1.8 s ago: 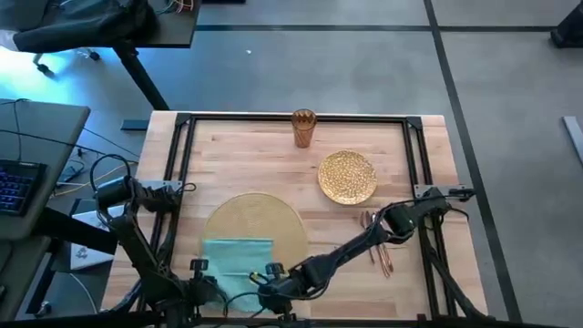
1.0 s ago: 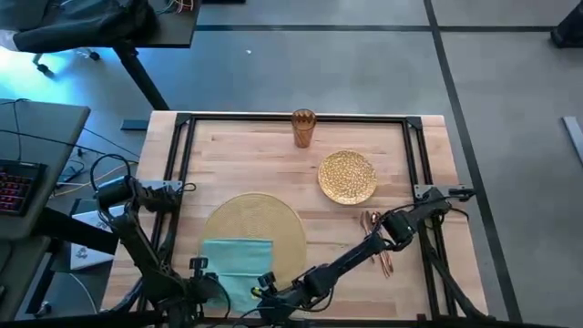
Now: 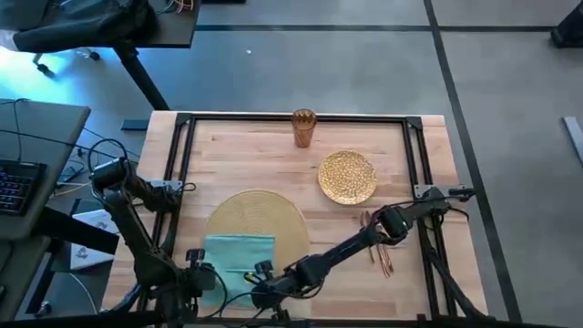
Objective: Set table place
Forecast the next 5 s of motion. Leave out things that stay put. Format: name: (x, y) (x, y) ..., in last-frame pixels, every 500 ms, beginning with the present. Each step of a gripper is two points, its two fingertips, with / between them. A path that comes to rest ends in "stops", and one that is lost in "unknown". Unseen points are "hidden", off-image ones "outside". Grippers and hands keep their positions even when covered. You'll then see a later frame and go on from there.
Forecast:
left gripper: (216, 282)/(213, 292) (215, 282)/(212, 292) (206, 281)/(203, 292) (196, 271)/(191, 283) (202, 242)/(192, 237) (206, 234)/(194, 231) (203, 247)/(191, 243) (202, 259)/(191, 254) (205, 268)/(198, 265) (208, 281)/(204, 284) (207, 286)/(204, 290)
right gripper: (253, 288)/(256, 294) (255, 294)/(259, 303) (254, 288)/(259, 299) (248, 238)/(255, 247) (249, 240)/(258, 246) (253, 273)/(261, 282) (252, 277)/(260, 284) (251, 281)/(258, 286) (247, 285)/(253, 289) (248, 290)/(252, 294) (250, 291)/(254, 295)

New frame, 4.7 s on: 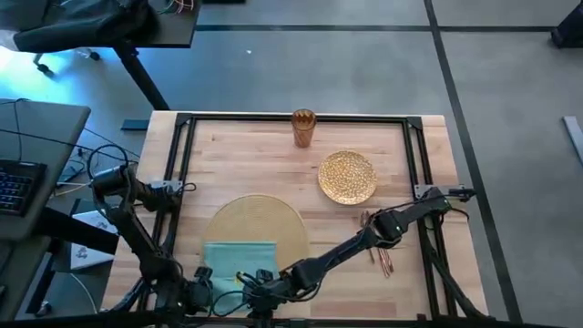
teal cloth napkin: (239, 278) (236, 281) (233, 285) (231, 287) (231, 287) (231, 287) (236, 275) (243, 255) (243, 249) stops
round woven placemat: (255, 243) (253, 246) (252, 248) (251, 250) (251, 250) (251, 250) (249, 237) (246, 216) (245, 212) stops
left gripper: (210, 288)/(207, 293) (205, 285)/(202, 288) (201, 283)/(196, 282) (199, 271)/(191, 268) (202, 252)/(191, 248) (206, 247)/(198, 244) (206, 243)/(202, 241) (206, 237)/(202, 235) (205, 239)/(199, 236) (199, 249)/(187, 245) (199, 252)/(186, 250)
right gripper: (249, 292)/(252, 296) (250, 290)/(255, 294) (252, 287)/(258, 291) (255, 273)/(263, 278) (259, 256)/(269, 260) (260, 253)/(267, 255) (261, 244)/(266, 246) (264, 228)/(269, 231) (266, 240)/(275, 246) stops

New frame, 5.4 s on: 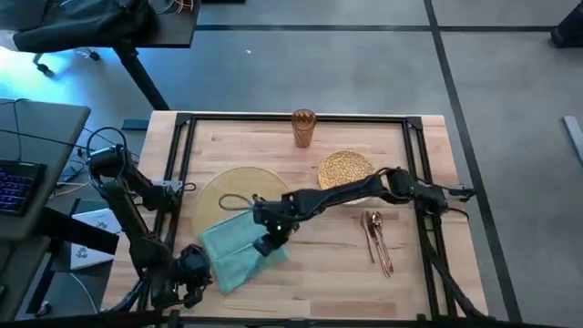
teal cloth napkin: (242, 248) (242, 248) (242, 248) (242, 248) (242, 247) (242, 246) (240, 241) (239, 237) (239, 232) (241, 241) (242, 248)
left gripper: (207, 256)/(194, 255) (208, 244)/(196, 247) (211, 249)/(200, 251) (212, 253)/(203, 254) (211, 250)/(207, 251) (210, 244)/(207, 245) (202, 212)/(199, 212) (202, 206)/(199, 206) (206, 201)/(202, 202) (210, 216)/(207, 217) (218, 235)/(216, 238)
right gripper: (261, 229)/(268, 235) (259, 217)/(262, 220) (259, 220)/(262, 223) (259, 220)/(262, 223) (259, 215)/(262, 219) (257, 211)/(261, 214) (249, 192)/(253, 196) (246, 184)/(249, 187) (243, 174)/(246, 178) (254, 198)/(257, 201) (262, 217)/(265, 220)

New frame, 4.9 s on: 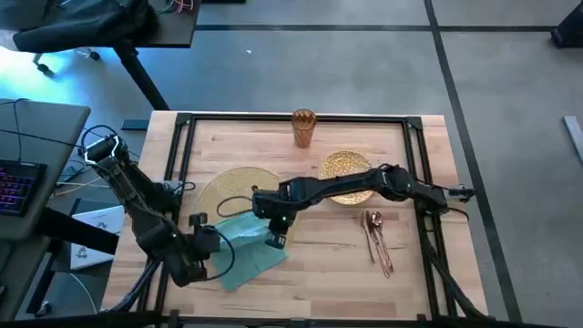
left gripper: (218, 237)/(215, 240) (220, 230)/(218, 232) (219, 226)/(217, 228) (218, 222)/(216, 225) (219, 221)/(216, 224) (225, 233)/(222, 236) (225, 240)/(222, 243) (227, 248)/(224, 250) (228, 251)/(224, 254) (220, 245)/(210, 244) (218, 242)/(207, 241)
right gripper: (263, 219)/(267, 221) (255, 210)/(259, 212) (254, 203)/(258, 206) (253, 196)/(257, 199) (254, 198)/(257, 201) (259, 229)/(263, 231) (263, 237)/(266, 240) (264, 243)/(267, 246) (263, 245)/(269, 250) (266, 241)/(276, 247) (261, 247)/(273, 251)

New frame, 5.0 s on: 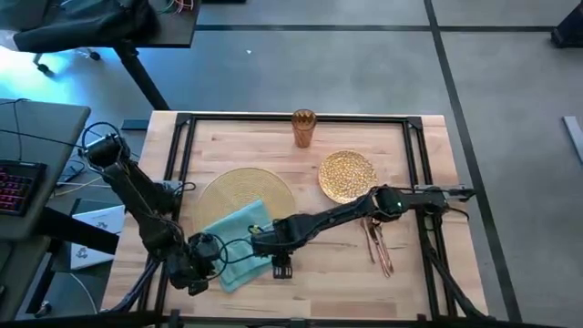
left gripper: (218, 242)/(207, 241) (209, 248)/(198, 244) (202, 250)/(191, 247) (199, 249)/(186, 248) (202, 248)/(189, 247) (204, 247)/(191, 247) (205, 247)/(192, 246) (206, 245)/(194, 245) (210, 243)/(198, 244) (212, 243)/(203, 244) (213, 243)/(205, 243)
right gripper: (261, 247)/(273, 251) (263, 231)/(274, 236) (266, 227)/(276, 234) (269, 229)/(278, 238) (268, 230)/(277, 240) (268, 231)/(277, 241) (267, 231)/(276, 241) (267, 230)/(276, 240) (267, 229)/(275, 238) (266, 229)/(273, 237) (265, 227)/(271, 234)

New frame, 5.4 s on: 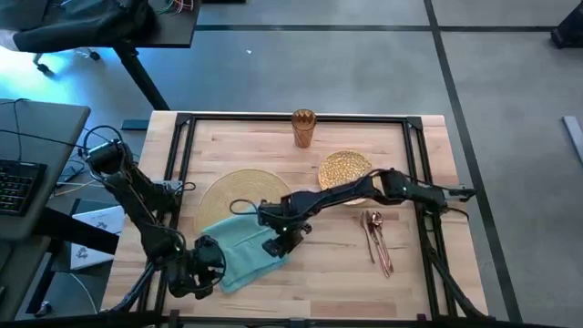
left gripper: (213, 244)/(205, 244) (213, 243)/(205, 244) (213, 242)/(205, 243) (213, 241)/(205, 242) (221, 254)/(211, 255) (220, 258)/(211, 257) (217, 252)/(209, 252) (219, 247)/(210, 249) (220, 242)/(210, 245) (217, 247)/(210, 248) (214, 251)/(209, 252)
right gripper: (268, 230)/(274, 237) (264, 228)/(271, 235) (261, 226)/(267, 233) (258, 224)/(264, 231) (258, 221)/(264, 227) (252, 214)/(258, 220) (248, 208)/(253, 214) (247, 208)/(253, 213) (247, 207)/(252, 212) (249, 213)/(254, 218) (251, 218)/(256, 223)

